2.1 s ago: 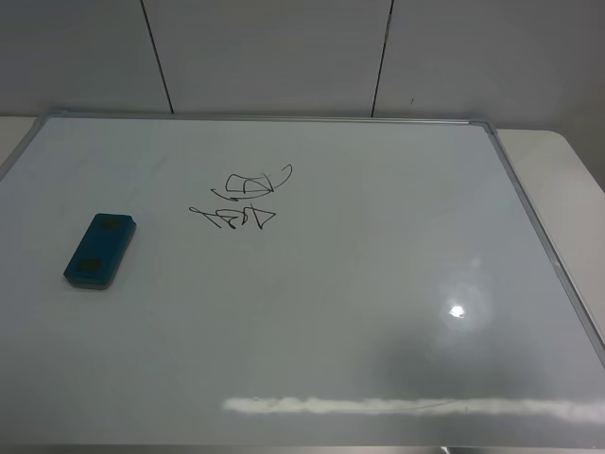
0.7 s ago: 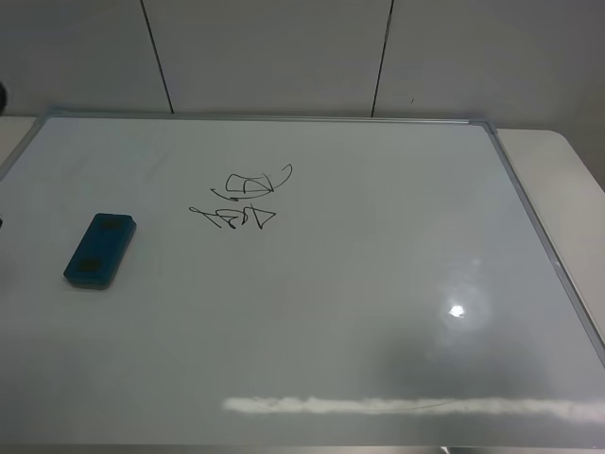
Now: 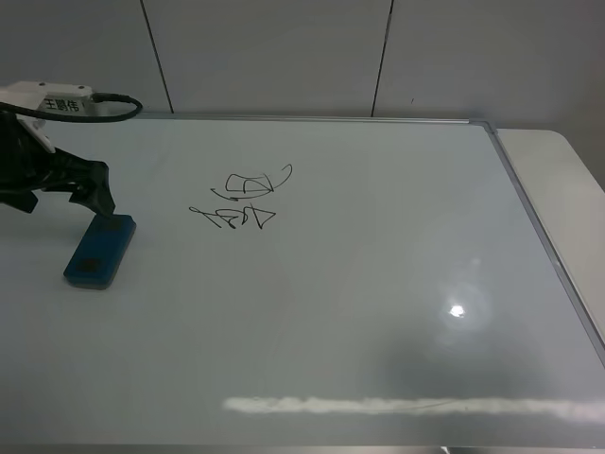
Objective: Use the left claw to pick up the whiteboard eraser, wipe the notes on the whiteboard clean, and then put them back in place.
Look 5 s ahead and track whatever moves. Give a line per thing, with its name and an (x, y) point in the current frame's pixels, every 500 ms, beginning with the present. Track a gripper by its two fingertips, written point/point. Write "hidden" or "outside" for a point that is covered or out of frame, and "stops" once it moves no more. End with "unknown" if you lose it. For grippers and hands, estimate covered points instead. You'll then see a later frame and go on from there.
blue whiteboard eraser: (100, 251) (100, 251) (100, 251) (99, 251) (99, 244) (147, 197) (247, 234) (228, 224) (182, 198) (250, 216) (252, 207)
black robot gripper: (30, 212)/(111, 216) (69, 234)/(141, 244) (64, 246)/(136, 255) (61, 252)/(128, 262) (76, 247)/(117, 255) (124, 199)/(161, 209) (227, 236)/(256, 249) (208, 226)/(238, 238) (164, 199)/(194, 210) (231, 220)/(260, 232) (233, 211)/(261, 222)

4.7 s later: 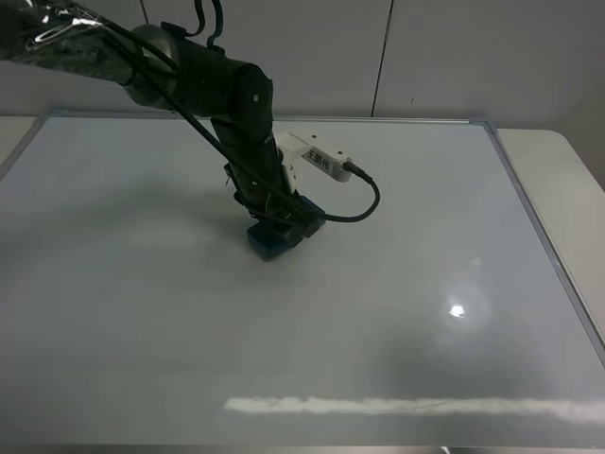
blue whiteboard eraser: (286, 227) (225, 192) (223, 187) (273, 196) (281, 189) (253, 161) (216, 131) (158, 158) (86, 224) (55, 255) (57, 256)
black robot gripper: (267, 232)/(295, 245) (206, 194)/(234, 205) (203, 189)/(232, 200) (252, 200)/(281, 211) (262, 193)/(291, 204) (233, 165)/(262, 175) (196, 138)/(227, 149) (137, 167)/(173, 176) (63, 232)/(106, 240) (32, 264)/(79, 270) (20, 267)/(98, 268)

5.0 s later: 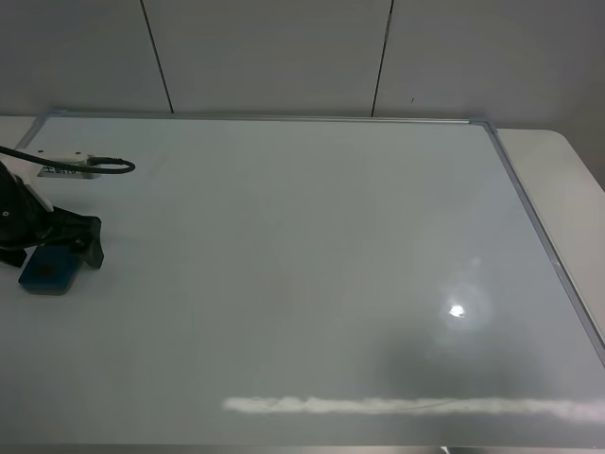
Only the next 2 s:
black robot gripper: (20, 267)/(98, 268) (4, 246)/(89, 247) outside outside outside

